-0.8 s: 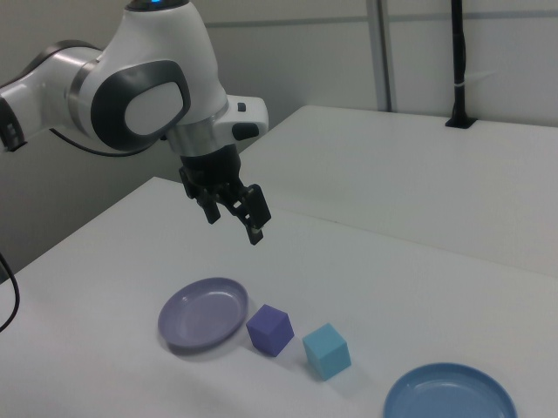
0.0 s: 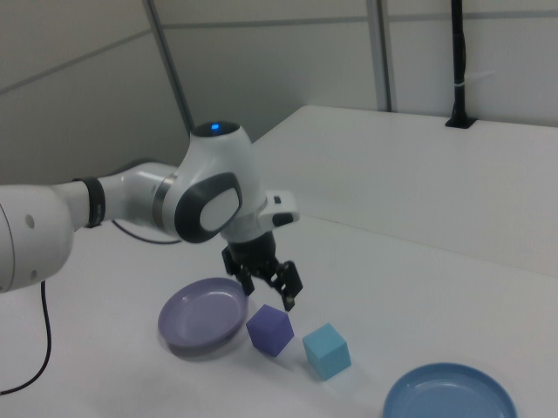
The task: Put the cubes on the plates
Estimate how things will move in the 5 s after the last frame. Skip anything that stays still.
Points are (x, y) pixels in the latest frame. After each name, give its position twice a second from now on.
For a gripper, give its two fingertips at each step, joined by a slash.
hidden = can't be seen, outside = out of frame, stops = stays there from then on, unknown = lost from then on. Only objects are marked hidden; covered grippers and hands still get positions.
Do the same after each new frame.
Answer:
purple cube: (270, 330) (262, 321) (255, 313) (243, 307) (219, 312) (206, 315) stops
light blue cube: (327, 352) (327, 352) (327, 352) (327, 352) (327, 352) (327, 352) (327, 352) (335, 351) (346, 350) (374, 362) (411, 382)
gripper: (290, 307)/(253, 294) (281, 339)/(245, 329) (280, 339)/(255, 332) (242, 306)/(220, 301) (209, 310)/(186, 306) (222, 294)/(192, 284) (304, 328)/(278, 307) (341, 364)/(317, 337) (349, 369)/(329, 349) (420, 371)/(398, 351) (463, 412)/(431, 384)

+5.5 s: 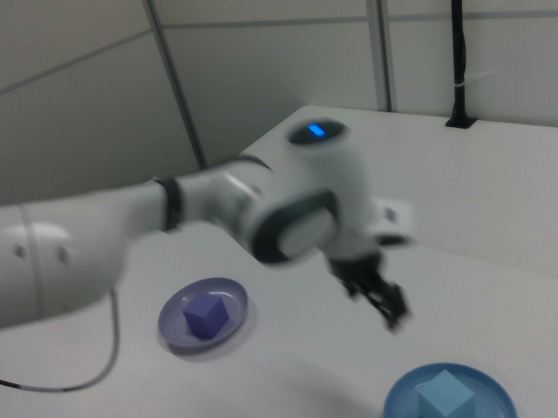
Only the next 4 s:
gripper: (396, 328)/(358, 300) (257, 258)/(225, 243) (258, 261)/(225, 247) (246, 255)/(212, 244) (238, 251)/(204, 240) (242, 252)/(208, 240) (240, 256)/(206, 245) stops

